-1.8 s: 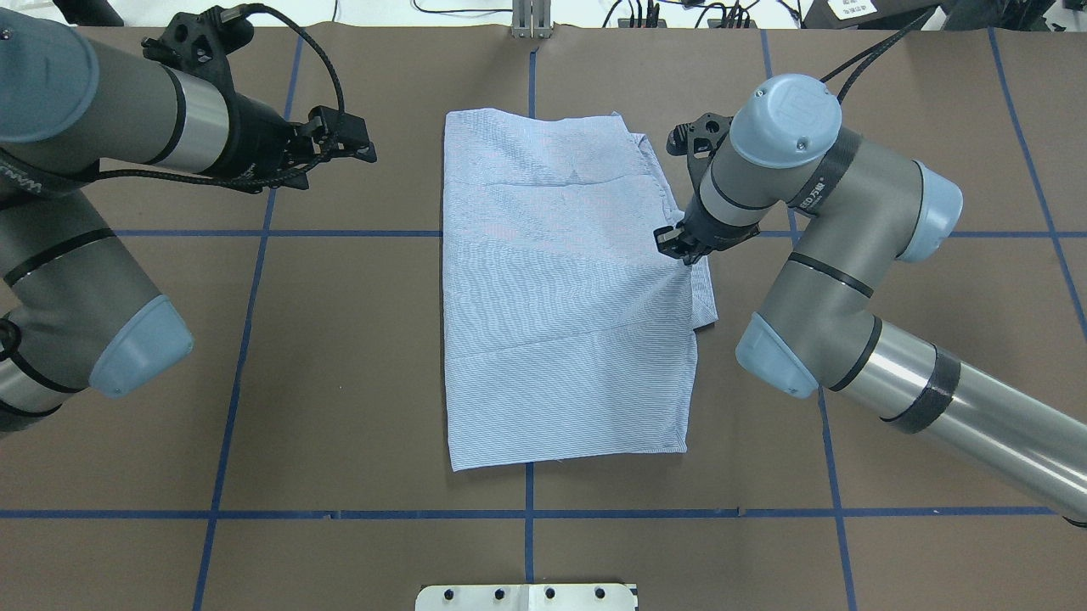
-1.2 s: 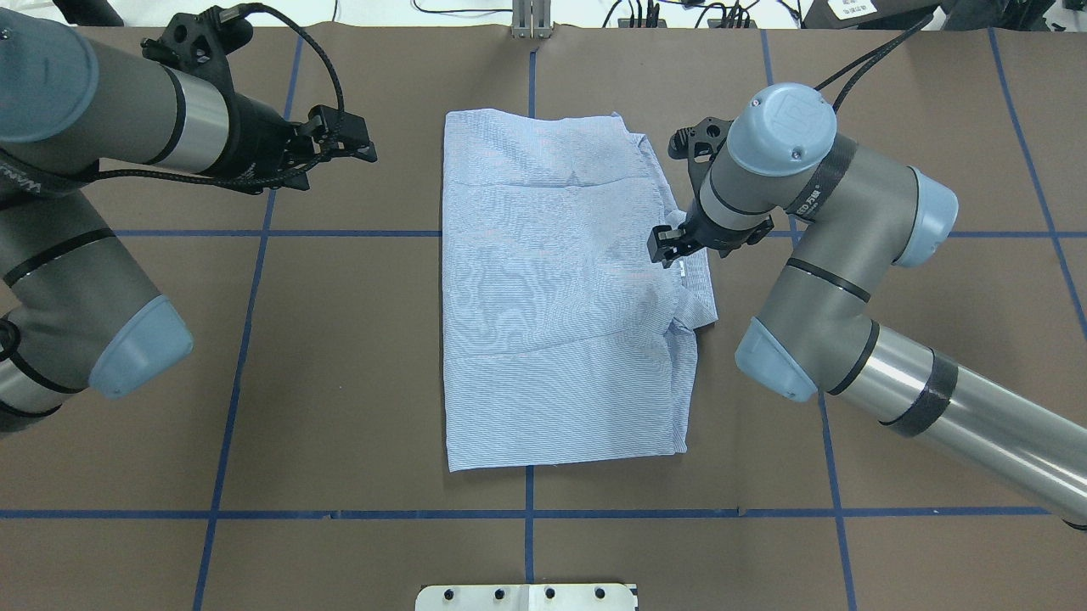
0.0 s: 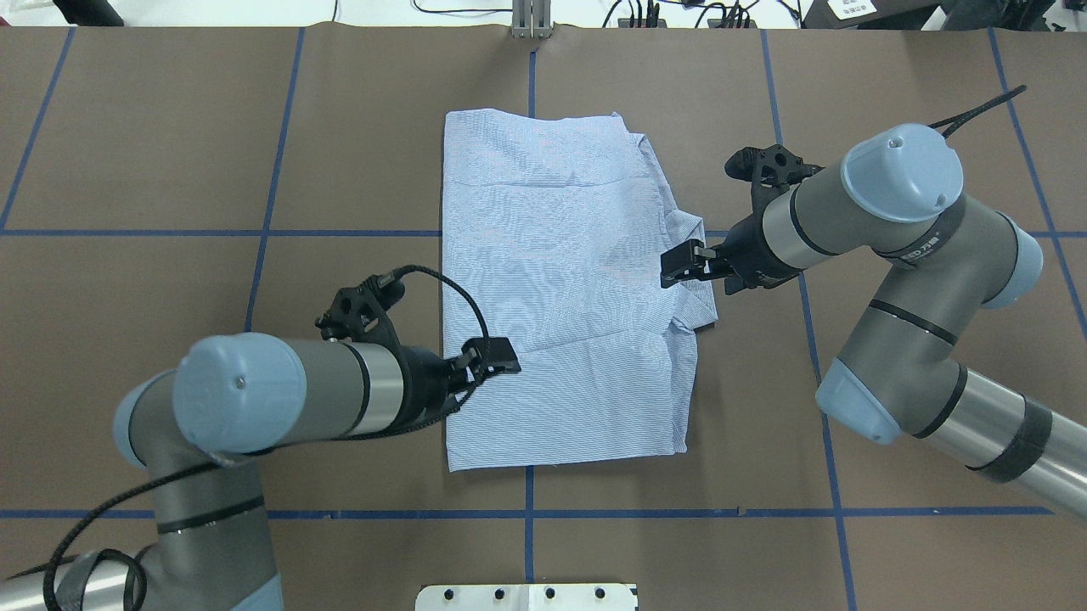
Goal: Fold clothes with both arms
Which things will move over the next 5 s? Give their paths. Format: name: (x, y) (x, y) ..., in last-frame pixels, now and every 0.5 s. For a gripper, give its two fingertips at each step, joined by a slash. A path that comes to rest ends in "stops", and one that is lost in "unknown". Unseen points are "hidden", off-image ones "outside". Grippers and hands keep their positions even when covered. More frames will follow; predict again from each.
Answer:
robot's left gripper: (456, 396)/(512, 361) (469, 442)/(524, 408) (456, 443)/(508, 412) (447, 448)/(499, 417) (444, 457)/(497, 427) (449, 467)/(499, 440) (462, 462)/(492, 445) (476, 454)/(480, 452) (484, 454)/(485, 453) stops
robot's right gripper: (664, 281)/(723, 287) (661, 280)/(720, 288) (661, 280)/(720, 289) (661, 281)/(720, 289) (661, 280)/(720, 289) (662, 280)/(720, 288) (663, 279)/(721, 288) (663, 281)/(722, 290) (648, 301)/(707, 318) (627, 362)/(686, 385) (634, 400)/(695, 423)

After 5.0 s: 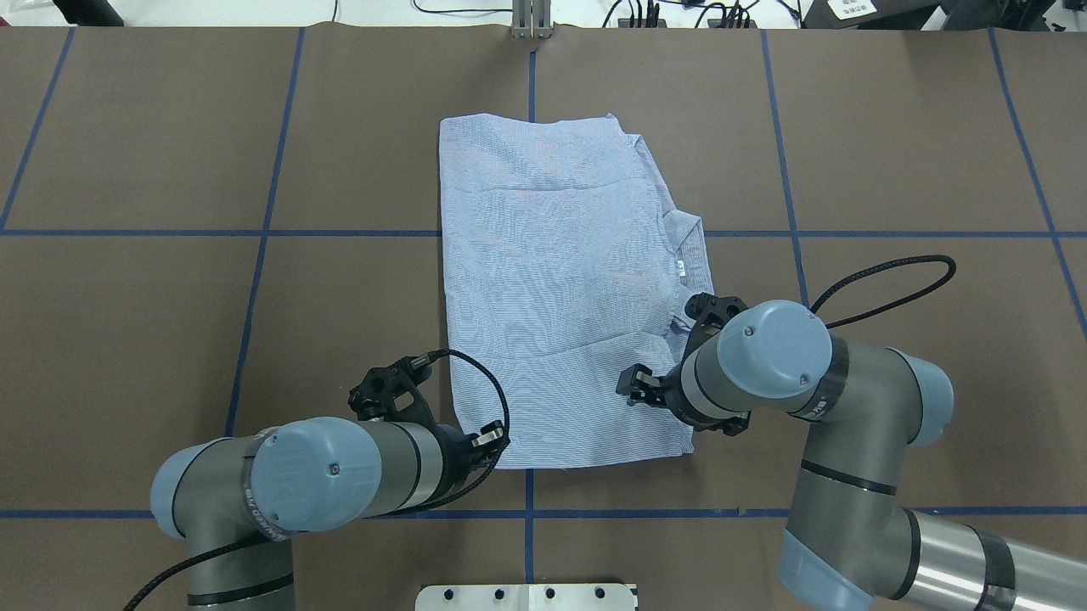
light blue striped shirt: (571, 295) (571, 295) (571, 295) (571, 295) (571, 295) (571, 295) (571, 296) (571, 298) (577, 308) (582, 318) (583, 321)
robot's left gripper: (488, 454)/(489, 453) (488, 454)/(489, 453) (488, 454)/(489, 453) (488, 454)/(489, 453) (488, 454)/(489, 453) (488, 454)/(489, 453) (488, 454)/(489, 453) (490, 456)/(491, 455) (490, 457)/(491, 457) (491, 464)/(492, 463) (501, 487)/(502, 486)
robot's right gripper: (633, 397)/(694, 420) (636, 418)/(698, 439) (635, 425)/(690, 443) (637, 427)/(685, 443) (640, 429)/(681, 442) (649, 433)/(669, 439) (657, 435)/(657, 435) (657, 435)/(657, 435) (668, 441)/(669, 441) (683, 478)/(683, 478) (678, 490)/(678, 490)

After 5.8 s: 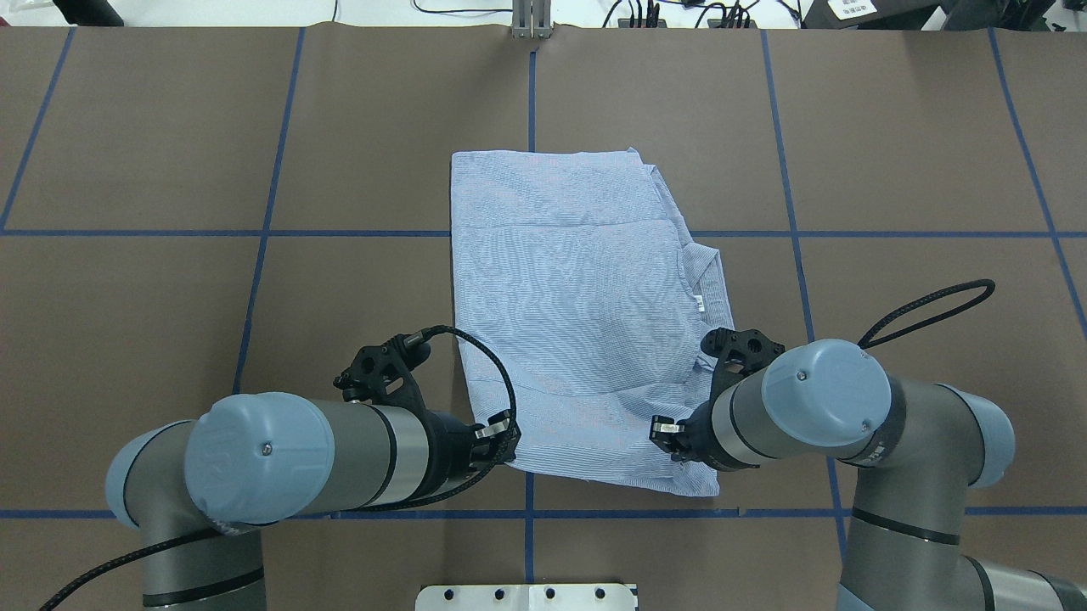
robot's left gripper: (507, 450)/(508, 450) (504, 437)/(505, 436) (502, 462)/(503, 461) (505, 474)/(506, 474) stops
robot's right gripper: (677, 454)/(677, 454) (673, 452)/(674, 452) (676, 477)/(677, 477) (673, 482)/(680, 484) (658, 458)/(716, 474) (661, 459)/(727, 476) (661, 465)/(721, 481) (665, 470)/(714, 483) (675, 473)/(700, 480) (686, 474)/(687, 474) (683, 470)/(684, 470)

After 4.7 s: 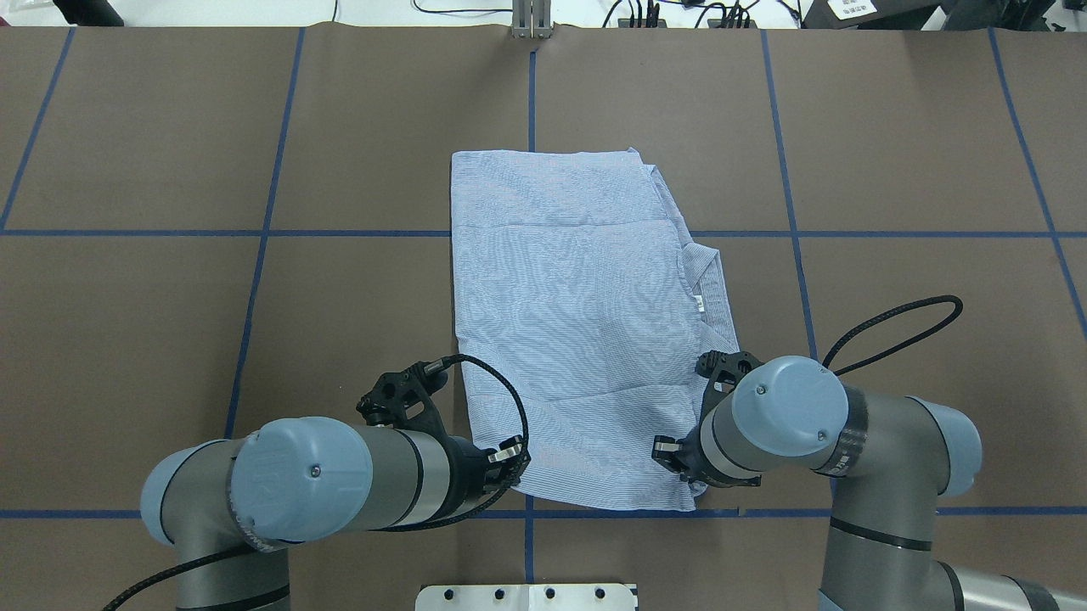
light blue striped shirt: (586, 333) (581, 344) (577, 356) (574, 353) (574, 317) (574, 296) (569, 276) (568, 273) (562, 254) (557, 239) (561, 233)
robot's left gripper: (512, 474)/(513, 473) (514, 474)/(516, 473) (519, 512)/(520, 511) (520, 504)/(522, 503) (497, 391)/(498, 390) (484, 302)/(485, 301) (449, 243)/(450, 243) (447, 234)/(448, 233) (453, 200)/(454, 199) (449, 174)/(450, 173) (464, 157)/(465, 156)
robot's right gripper: (686, 473)/(687, 473) (681, 473)/(682, 473) (686, 492)/(686, 492) (688, 471)/(688, 471) (666, 361)/(667, 361) (641, 266)/(642, 267) (633, 214)/(634, 214) (616, 198)/(617, 199) (616, 185)/(616, 186) (614, 179)/(615, 179) (619, 165)/(620, 166)

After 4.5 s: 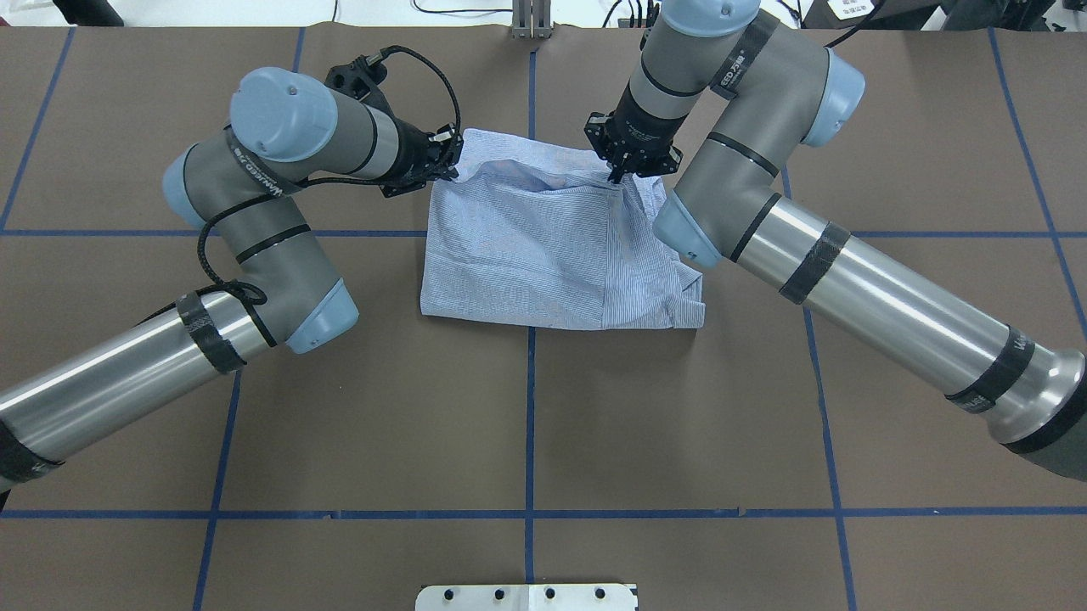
robot's left gripper: (452, 172)/(453, 171) (462, 155)/(464, 153) (386, 124)/(429, 85) (329, 135)/(376, 94) (317, 132)/(366, 92) (323, 116)/(373, 74) (341, 96)/(393, 52) (350, 89)/(402, 45) (354, 85)/(407, 41) stops
robot's right gripper: (614, 178)/(615, 178) (619, 163)/(622, 165) (618, 113)/(667, 143) (581, 132)/(643, 152) (593, 150)/(653, 146) (597, 167)/(653, 156) (610, 192)/(663, 184) (616, 203)/(662, 197) (612, 224)/(646, 219) (625, 227)/(630, 227) (627, 207)/(627, 207)

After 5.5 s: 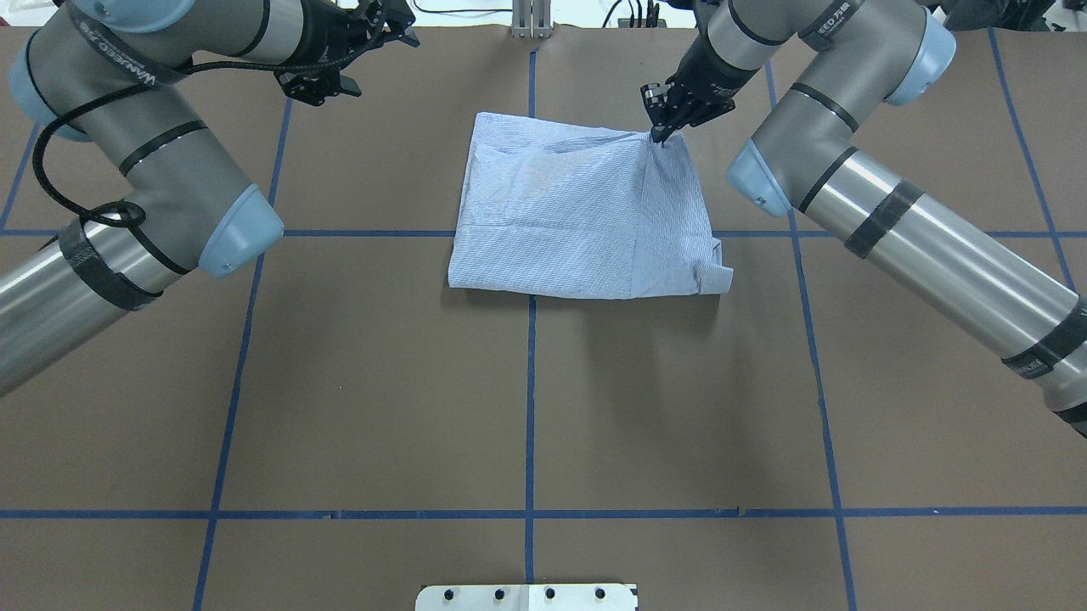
robot's left gripper: (359, 86)/(412, 41) (360, 89)/(413, 45) (363, 93)/(416, 49) (364, 94)/(417, 50) (362, 96)/(415, 53) (367, 101)/(420, 58) (372, 104)/(425, 61) (376, 110)/(429, 68) (377, 112)/(430, 70) (361, 121)/(415, 81) (250, 135)/(314, 115)
robot's right gripper: (653, 139)/(654, 139) (655, 130)/(655, 130) (648, 131)/(649, 131) (649, 140)/(649, 140) (623, 131)/(659, 125) (631, 163)/(687, 161) (652, 206)/(707, 207) (669, 232)/(723, 232) (678, 216)/(733, 217) (702, 182)/(759, 187) (774, 171)/(839, 168)

